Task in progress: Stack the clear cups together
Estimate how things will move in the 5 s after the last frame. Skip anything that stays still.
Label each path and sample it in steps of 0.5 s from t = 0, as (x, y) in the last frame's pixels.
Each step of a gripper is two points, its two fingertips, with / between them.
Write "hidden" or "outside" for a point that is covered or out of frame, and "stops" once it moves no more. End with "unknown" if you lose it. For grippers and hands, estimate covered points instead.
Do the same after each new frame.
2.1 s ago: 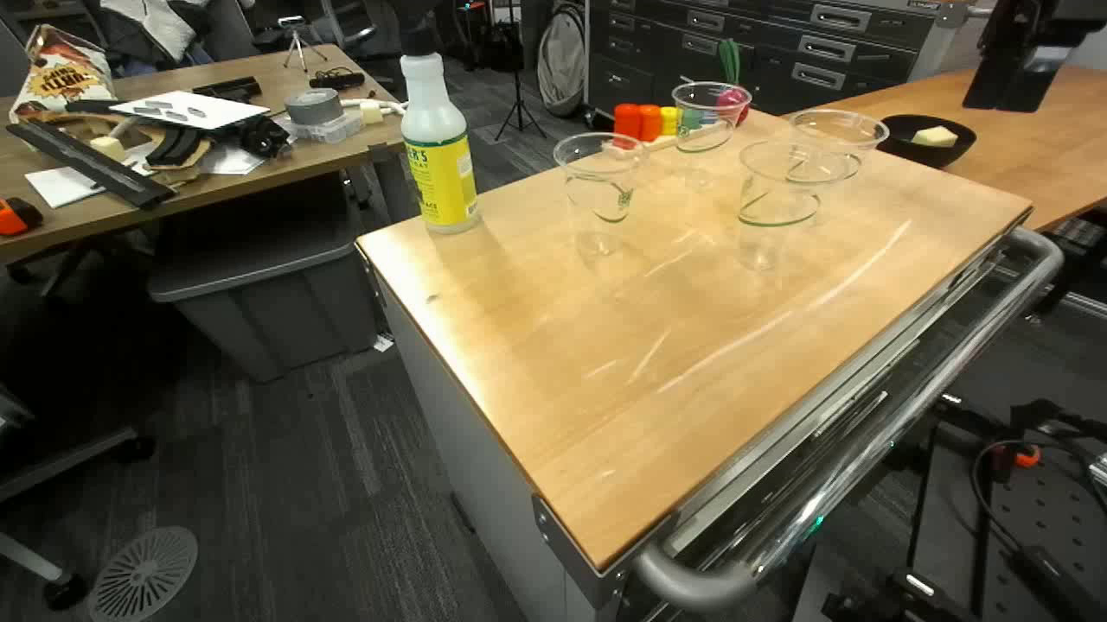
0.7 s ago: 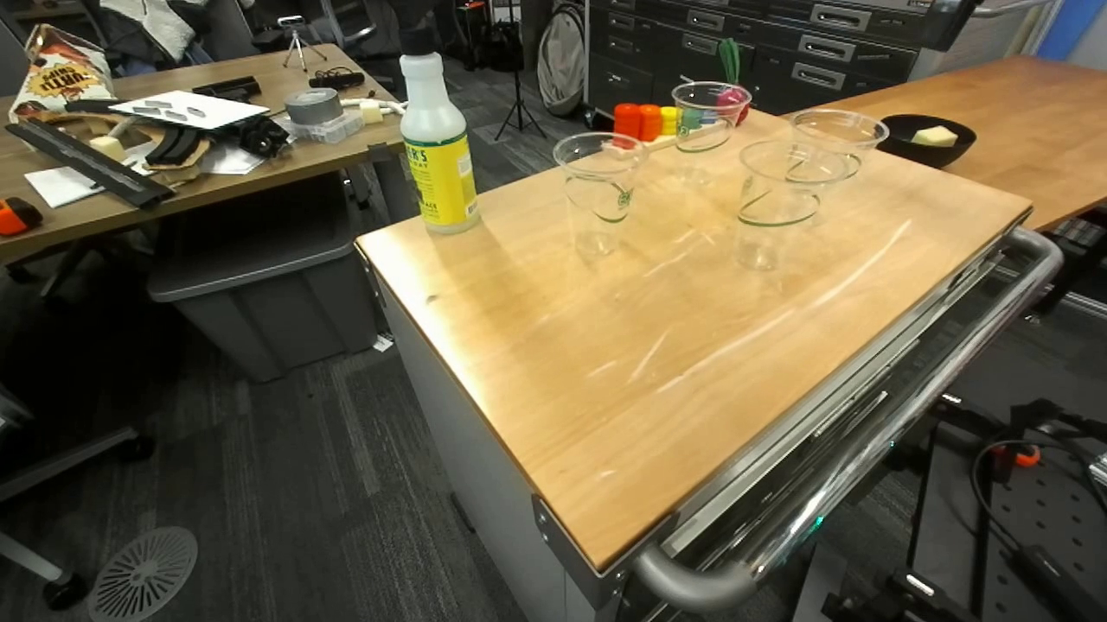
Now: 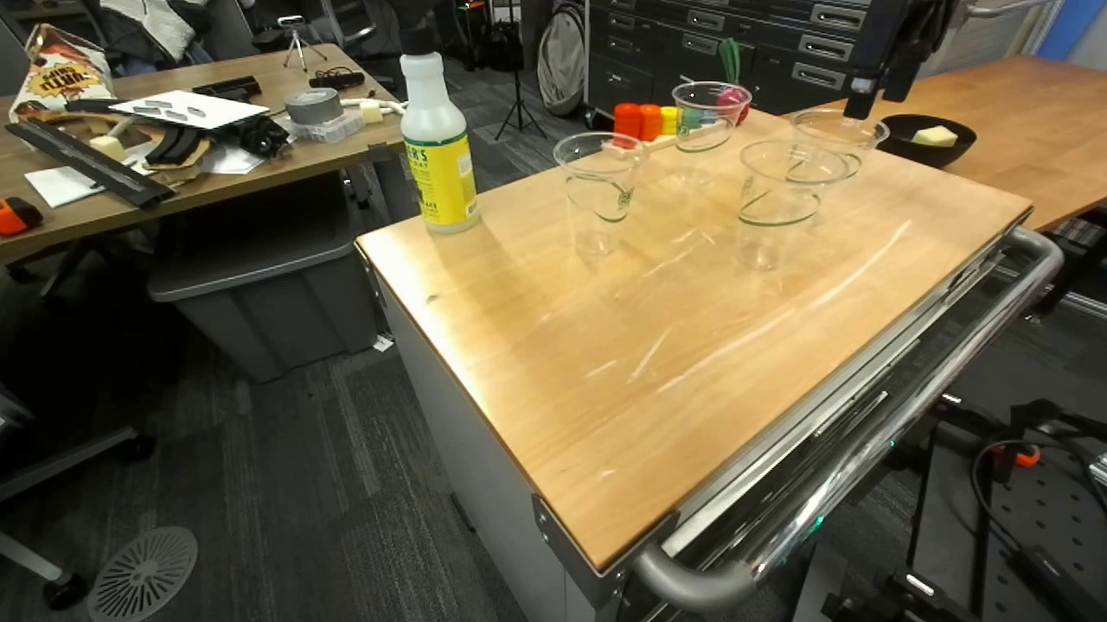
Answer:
clear plastic cup: (823, 162) (823, 162) (837, 131) (851, 98) (865, 64) (824, 3) (775, 4) (764, 8) (758, 10) (732, 15) (707, 38)
black robot gripper: (854, 117)/(894, 100) (856, 137)/(884, 123) (875, 99)/(897, 88) (896, 56)/(911, 48) (917, 14)/(925, 9) outside outside outside outside outside (730, 5)/(739, 2)

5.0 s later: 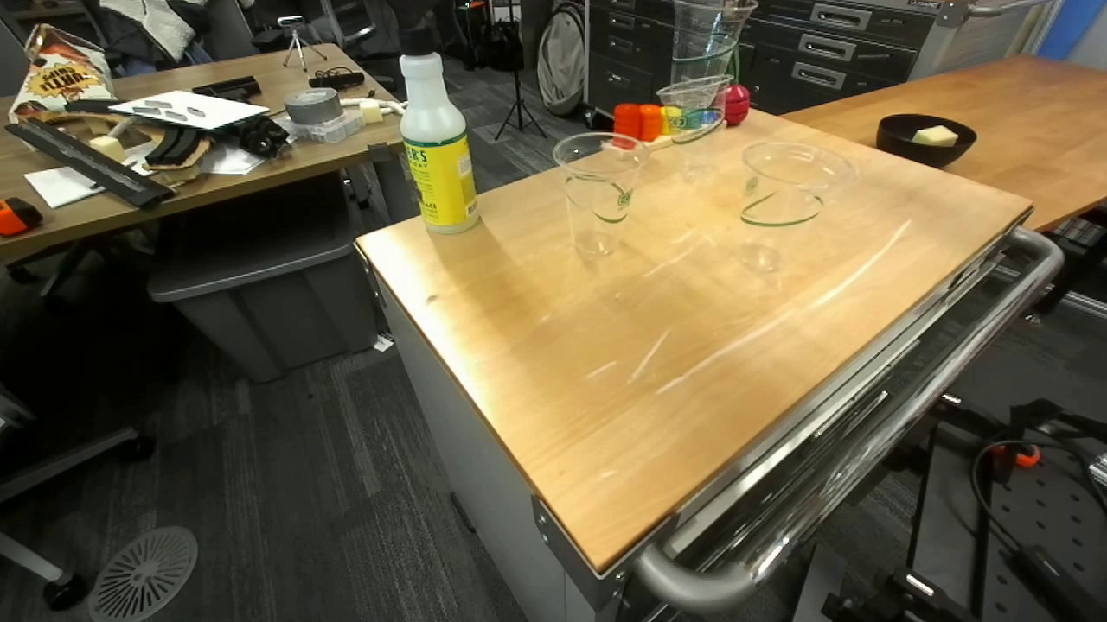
clear plastic cup: (707, 38) (707, 80) (706, 112) (697, 119) (698, 119) (703, 120) (707, 121) (702, 117) (757, 62) (815, 25) (841, 67)
clear plastic cup: (695, 128) (697, 123) (702, 128) (701, 130) (701, 130) (701, 132) (702, 134) (697, 129) (753, 74) (811, 36) (835, 79)
black robot gripper: (730, 5)/(739, 2) (732, 42)/(740, 39) (731, 64)/(753, 64) (725, 54)/(763, 59) (724, 54)/(761, 61) (729, 73)/(754, 75) (734, 92)/(746, 90) (730, 92)/(741, 86) (782, 35)/(791, 29) outside (872, 16)/(880, 9)

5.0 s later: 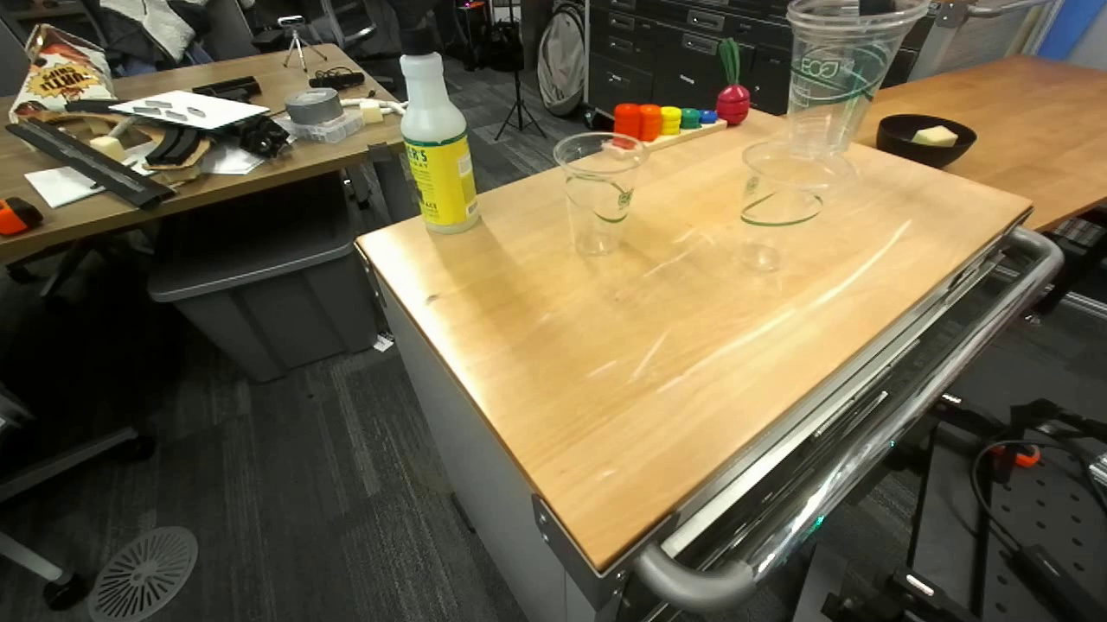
clear plastic cup: (841, 67) (826, 90) (811, 113) (797, 136) (792, 156) (787, 175) (785, 181) (781, 179) (775, 164) (758, 73) (681, 12)
clear plastic cup: (835, 79) (821, 102) (807, 125) (794, 148) (789, 166) (784, 184) (782, 190) (778, 188) (773, 173) (754, 83) (679, 21)
clear plastic cup: (784, 202) (785, 199) (786, 196) (787, 194) (787, 194) (787, 195) (787, 195) (781, 193) (772, 178) (753, 92) (677, 28)
black robot gripper: (872, 16)/(880, 9) (856, 39)/(864, 32) (841, 63)/(847, 55) (826, 85)/(832, 77) (811, 98)/(826, 87) (797, 110)/(820, 97) (792, 137)/(814, 117) (793, 144)/(807, 127) (795, 127)/(802, 115) (801, 38)/(808, 29) outside

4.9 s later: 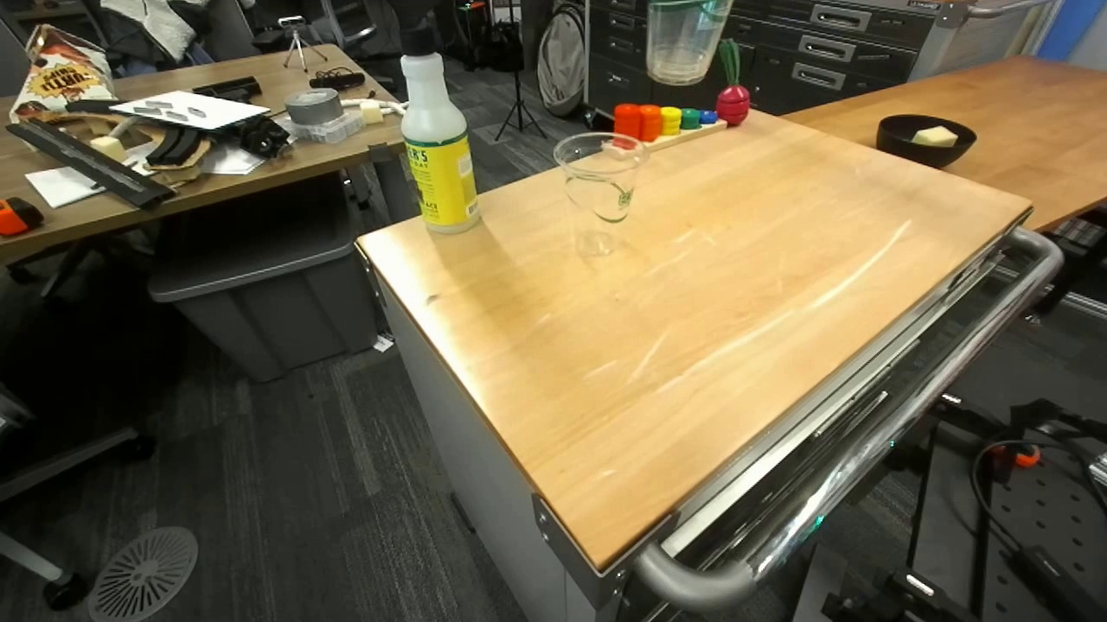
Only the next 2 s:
clear plastic cup: (690, 9) (637, 41) (617, 87) (616, 137) (616, 173)
clear plastic cup: (688, 17) (636, 52) (617, 97) (616, 146) (616, 181)
clear plastic cup: (687, 24) (634, 59) (615, 105) (615, 152) (614, 187)
black robot gripper: outside outside (646, 28)/(661, 23) (640, 60)/(669, 56) (635, 83)/(675, 79)

